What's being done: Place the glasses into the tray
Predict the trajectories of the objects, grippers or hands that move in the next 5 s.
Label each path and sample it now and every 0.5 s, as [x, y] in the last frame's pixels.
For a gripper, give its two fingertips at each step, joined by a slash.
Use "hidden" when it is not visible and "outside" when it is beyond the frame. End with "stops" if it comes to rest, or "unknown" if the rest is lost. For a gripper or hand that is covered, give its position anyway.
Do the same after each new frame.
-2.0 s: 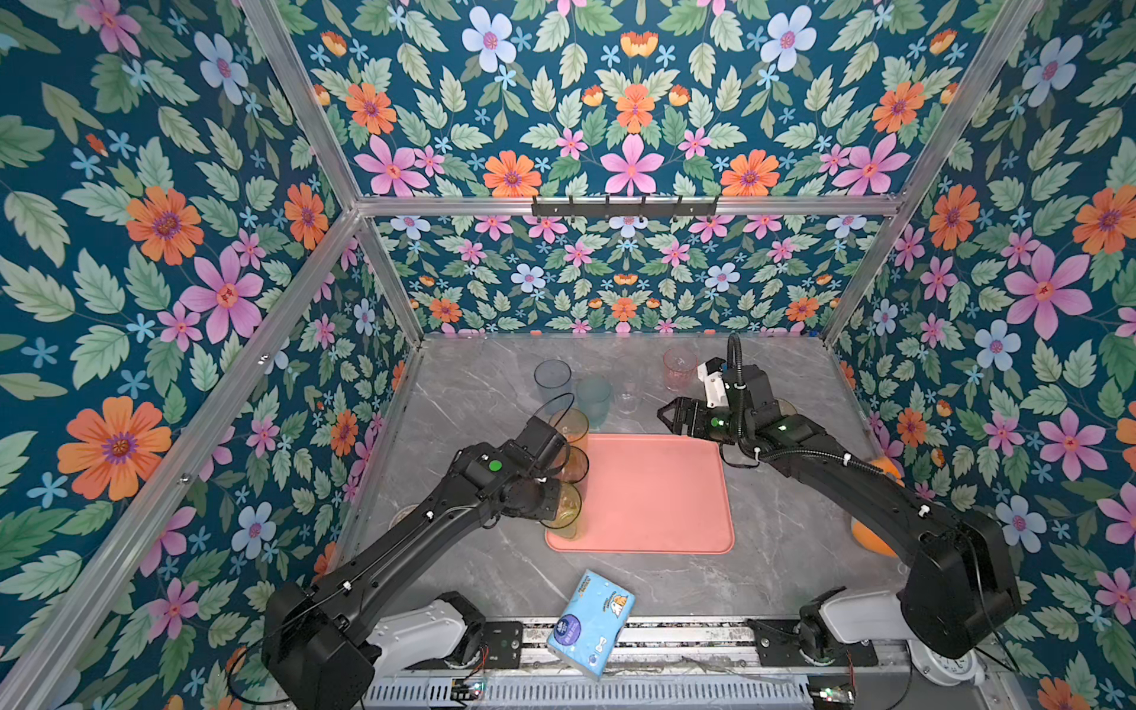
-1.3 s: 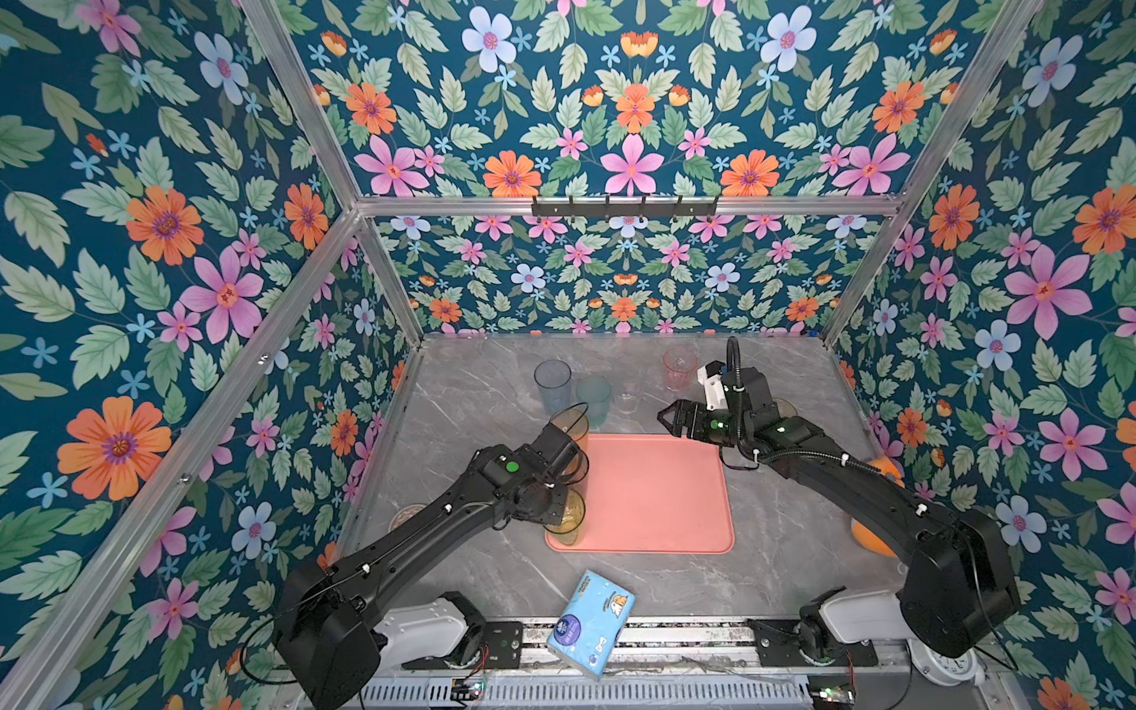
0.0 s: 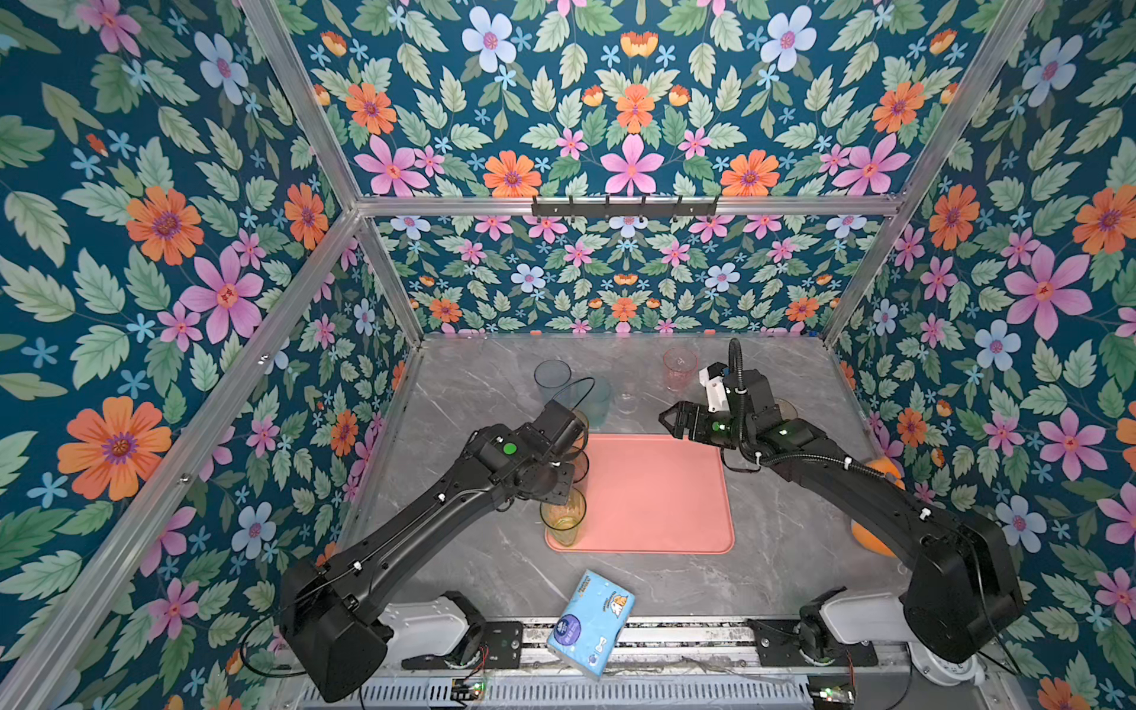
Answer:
left gripper: [559, 499]/[573, 483] [555, 450]/[563, 430] [532, 409]/[529, 382] [526, 408]/[520, 378] [524, 416]/[519, 386] [523, 420]/[518, 389] [522, 425]/[517, 395] [522, 430]/[517, 400] stops
right gripper: [659, 415]/[675, 437] [647, 398]/[663, 419] [615, 370]/[631, 389] [586, 358]/[601, 376] [568, 357]/[579, 375] [559, 361]/[569, 379] [558, 365]/[567, 383] [557, 368]/[566, 386] [560, 374]/[566, 386] [563, 376]/[566, 383] [563, 362]/[566, 369]

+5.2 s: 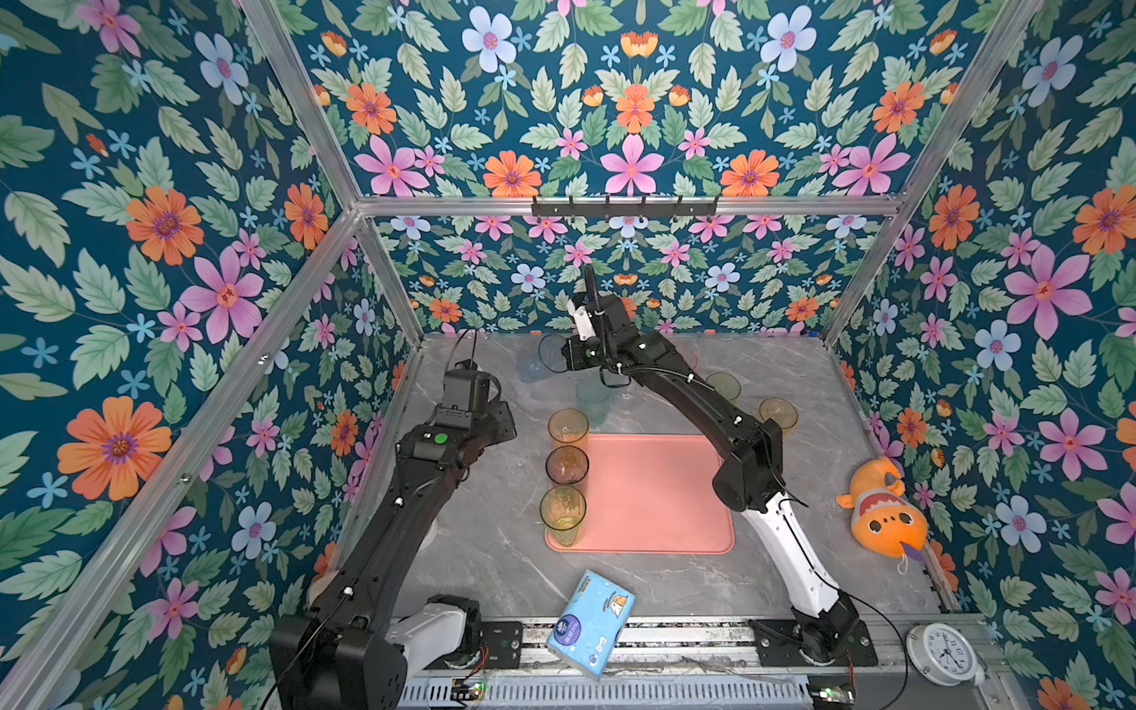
blue glass: [547, 362] [566, 332] [622, 361] [653, 414] [655, 456] [644, 453] [641, 451] [640, 448] [637, 446] stops
left gripper: [515, 435]/[508, 405] [501, 417]/[490, 386] [512, 406]/[500, 375] [518, 407]/[507, 374] [517, 411]/[507, 377] stops
right gripper: [563, 355]/[566, 362] [586, 323]/[589, 332] [643, 353]/[647, 361] [672, 406]/[678, 414] [671, 448]/[677, 455] [652, 445]/[657, 452] [647, 441]/[652, 448] [643, 438]/[649, 445] [643, 434]/[648, 441] stops

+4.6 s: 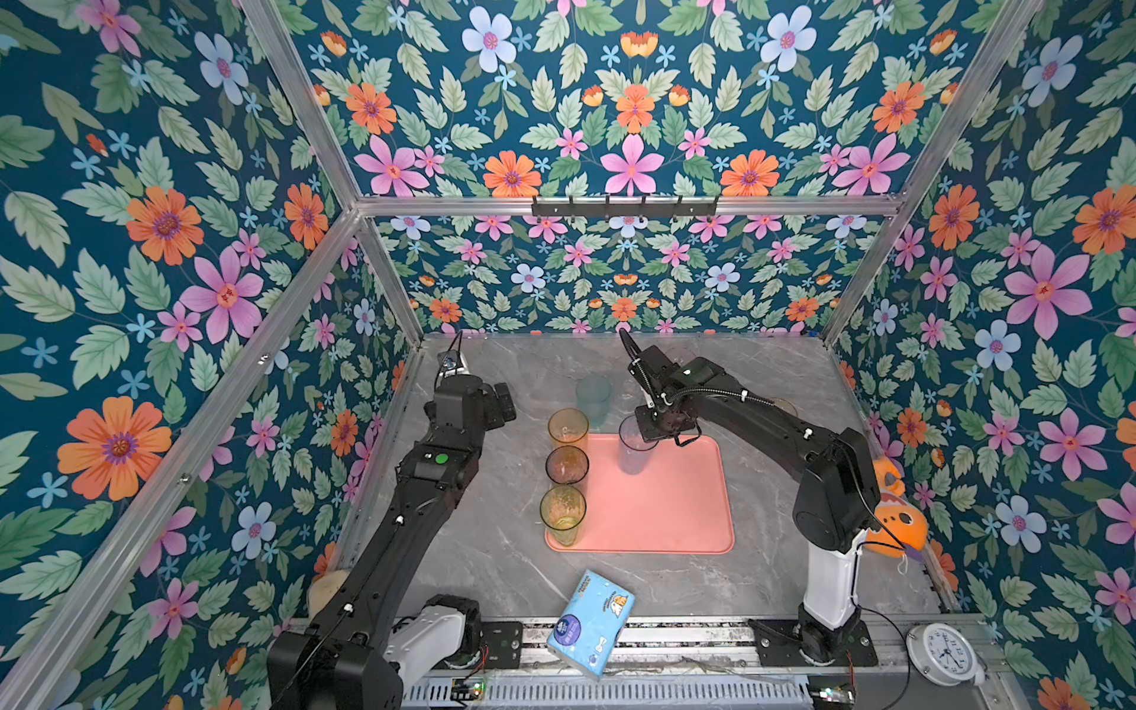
left gripper: [515, 417]/[506, 385] [515, 419]/[504, 385] [514, 419]/[504, 386] [513, 419]/[504, 387] [522, 398]/[513, 367] [533, 375]/[526, 345] [537, 376]/[531, 346] [536, 385]/[531, 355] [536, 392]/[531, 362] stops
right gripper: [641, 431]/[646, 438] [639, 425]/[645, 433] [638, 422]/[643, 430] [632, 410]/[643, 426] [632, 395]/[643, 414] [635, 383]/[645, 402] [618, 369]/[627, 387] [602, 367]/[612, 385] [599, 369]/[610, 387] [614, 363]/[622, 381] [629, 361]/[635, 379]

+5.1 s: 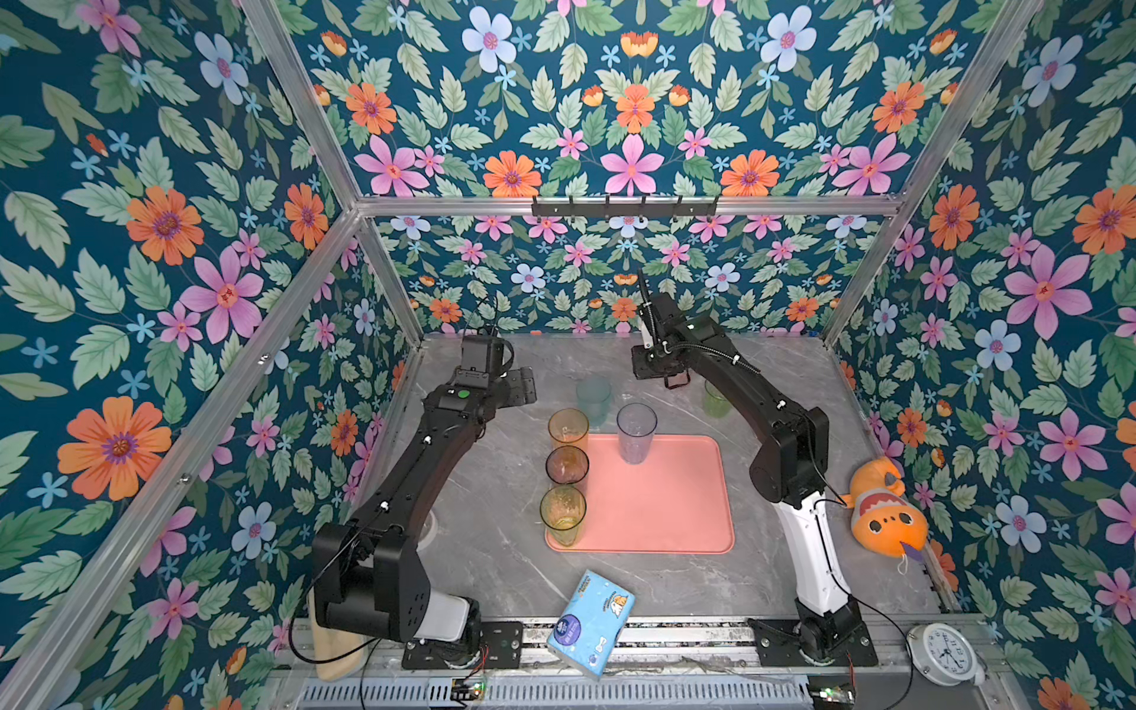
clear glass: [632, 376] [632, 376] [632, 376] [634, 376] [642, 367] [660, 354] [690, 370] [709, 416] [701, 450] [685, 464] [661, 470]
right gripper: [632, 362]/[637, 380] [635, 366]/[639, 380] [636, 369]/[639, 378] [637, 369]/[641, 378] [649, 357]/[653, 366] [670, 344]/[673, 353] [703, 357]/[706, 366] [725, 401]/[730, 410] [714, 436]/[719, 444] [698, 450]/[703, 459] [674, 459]/[679, 467]

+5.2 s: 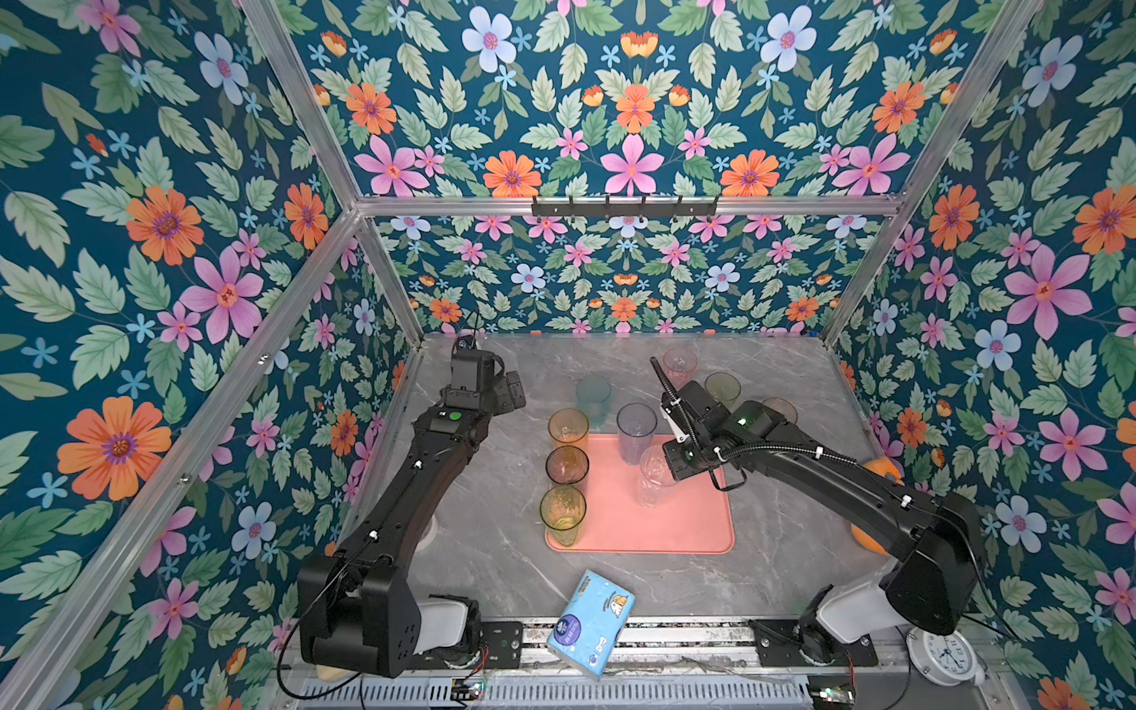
clear glass: [653, 472] [642, 472] [634, 472] stops
right gripper: [666, 461]/[671, 470] [652, 461]/[657, 470] [641, 461]/[646, 470] [638, 461]/[643, 470] [636, 460]/[643, 471] [632, 453]/[647, 473] [635, 442]/[650, 461] [633, 413]/[646, 433] [613, 377]/[624, 397] [606, 371]/[615, 390] [602, 373]/[611, 392]

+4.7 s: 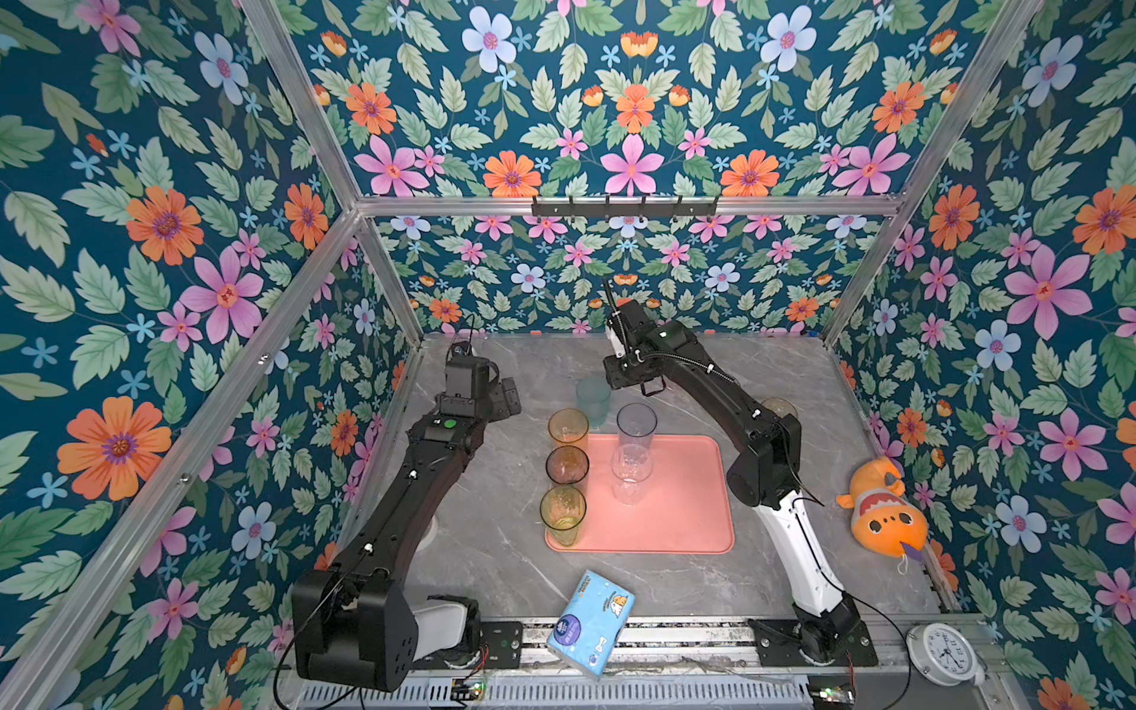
teal frosted glass: [593, 399] [593, 399] [593, 399] [593, 399] [595, 399] [598, 399] [601, 382] [631, 366] [671, 388] [713, 429] [702, 475]
right gripper: [603, 371]/[612, 390] [600, 374]/[609, 394] [600, 377]/[608, 395] [600, 380]/[608, 397] [601, 385]/[607, 396] [602, 387]/[607, 396] [609, 370]/[615, 379] [640, 355]/[645, 363] [680, 377]/[685, 386] [722, 419]/[727, 428] [708, 466]/[713, 475]

